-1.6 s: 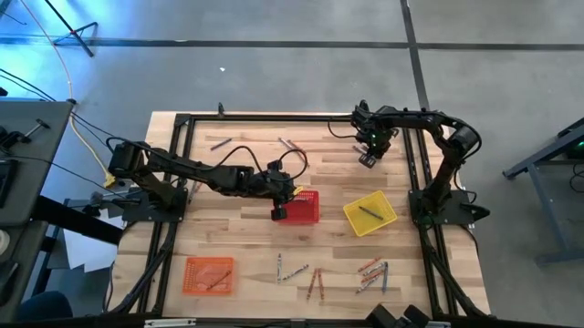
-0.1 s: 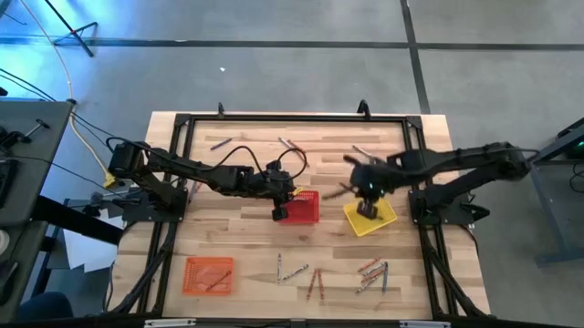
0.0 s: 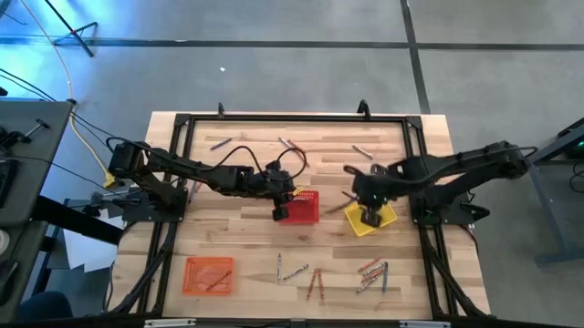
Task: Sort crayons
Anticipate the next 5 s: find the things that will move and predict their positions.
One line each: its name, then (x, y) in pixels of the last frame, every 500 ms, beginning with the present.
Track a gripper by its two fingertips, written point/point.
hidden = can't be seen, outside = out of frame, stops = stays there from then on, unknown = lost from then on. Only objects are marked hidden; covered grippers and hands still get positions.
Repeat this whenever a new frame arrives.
dark green crayon: (352, 198) hidden hidden hidden hidden (366, 224) stops
robot's left gripper: (296, 189)/(297, 194) (296, 194)/(297, 199) (297, 192)/(298, 197) (297, 191)/(298, 196) (297, 191)/(298, 196) (296, 192)/(297, 196) (294, 188)/(296, 193) (292, 178)/(293, 183) (288, 165)/(289, 169) (285, 157)/(286, 162) (284, 157)/(286, 162)
robot's right gripper: (360, 203)/(360, 203) (375, 198)/(375, 198) (376, 208)/(376, 208) (375, 208)/(375, 208) (374, 210)/(376, 207) (372, 212)/(375, 206) (367, 171)/(371, 165) (361, 152)/(365, 147) (367, 151)/(371, 146) (365, 155)/(369, 151) (364, 160)/(367, 158)

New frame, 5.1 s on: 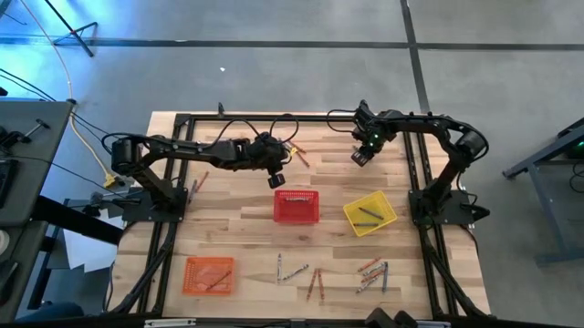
pale-wrapped crayon: (363, 151) hidden hidden hidden hidden hidden (296, 203) stops
robot's left gripper: (284, 157)/(286, 162) (284, 158)/(285, 162) (277, 153)/(279, 157) (270, 144)/(273, 148) (270, 144)/(273, 148) (270, 145)/(273, 148) (269, 145)/(272, 149) (269, 145)/(272, 149) (269, 146)/(272, 149) (260, 142)/(263, 145) (255, 138)/(258, 142)
robot's right gripper: (365, 160)/(366, 159) (366, 159)/(366, 158) (351, 151)/(351, 150) (320, 176)/(320, 176) (303, 197)/(303, 197) (296, 202)/(296, 202) (295, 203)/(295, 203) (296, 208)/(297, 203) (304, 180)/(306, 174) (313, 162)/(316, 158) (303, 160)/(306, 156)

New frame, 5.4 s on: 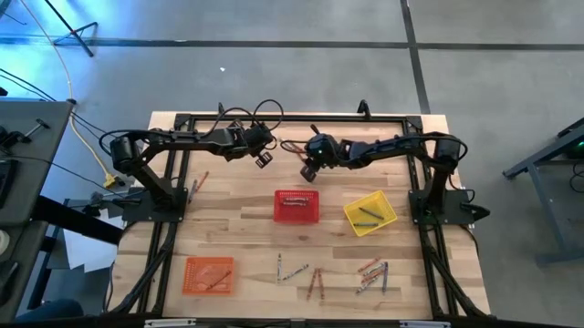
orange crayon: (297, 147) (297, 147) (297, 147) (297, 147) (297, 147) (297, 147) (297, 147) (297, 147) (297, 147) (298, 147) (308, 155)
orange crayon: (302, 159) (302, 159) (298, 160) (294, 162) (289, 164) stops
robot's left gripper: (255, 138)/(258, 141) (255, 138)/(258, 141) (255, 139)/(258, 142) (253, 140)/(256, 144) (253, 140)/(256, 144) (253, 140)/(256, 144) (253, 140)/(256, 144) (253, 140)/(256, 144) (253, 140)/(256, 144) (249, 143)/(252, 147) (249, 156)/(252, 160)
robot's right gripper: (303, 160)/(306, 155) (301, 161)/(305, 158) (295, 161)/(298, 157) (298, 162)/(301, 157) (296, 150)/(300, 144) (299, 150)/(305, 143) (297, 148)/(302, 141) (297, 150)/(302, 143) (301, 148)/(303, 146) (305, 150)/(305, 150) (313, 158)/(313, 158)

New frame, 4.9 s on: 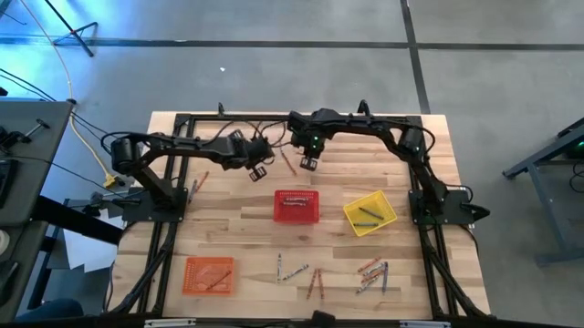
orange crayon: (305, 155) (319, 157) (302, 165) (299, 183) (298, 183) (298, 183) (298, 180) (297, 177) stops
robot's left gripper: (251, 151)/(253, 155) (247, 164)/(250, 167) (275, 167)/(277, 172) (277, 176)/(278, 182) (288, 189)/(288, 195) (290, 186)/(291, 195) (289, 176)/(292, 187) (290, 168)/(293, 179) (294, 165)/(297, 176) stops
robot's right gripper: (311, 156)/(311, 156) (326, 158)/(326, 157) (303, 168)/(303, 168) (299, 185)/(299, 185) (298, 185)/(298, 184) (299, 185)/(299, 185) (298, 183)/(298, 183) (298, 179)/(298, 179) stops

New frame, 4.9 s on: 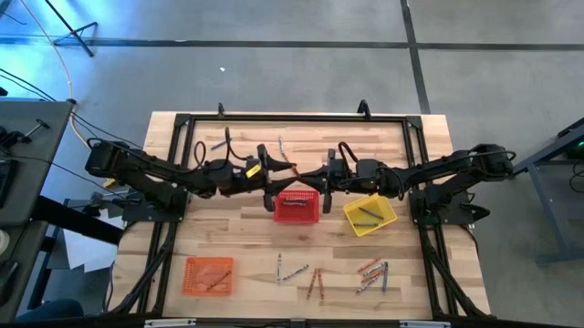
orange crayon: (297, 174) (297, 174) (297, 174) (293, 180) (276, 193) (224, 252) (215, 275) (211, 285) stops
robot's left gripper: (297, 165)/(299, 177) (299, 167)/(300, 171) (300, 171)/(300, 171) (299, 173)/(299, 173) (276, 192)/(276, 192) (229, 242)/(229, 242) (217, 269)/(217, 269) (217, 273)/(217, 273) (212, 276)/(213, 276) (211, 273)/(211, 273) (209, 266)/(213, 267)
robot's right gripper: (298, 177)/(298, 177) (298, 177)/(298, 177) (298, 182)/(299, 177) (312, 178)/(314, 170) (316, 180)/(318, 171) stops

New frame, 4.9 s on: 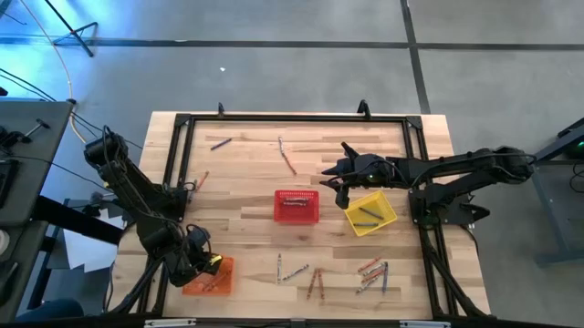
robot's left gripper: (209, 266)/(212, 267) (211, 265)/(215, 267) (238, 258)/(241, 260) (257, 219)/(260, 222) (224, 187)/(228, 190) (206, 172)/(210, 175) (201, 174)/(205, 176) (200, 175)/(204, 177) (203, 177)/(207, 179) (204, 181)/(204, 181) (207, 173)/(208, 173)

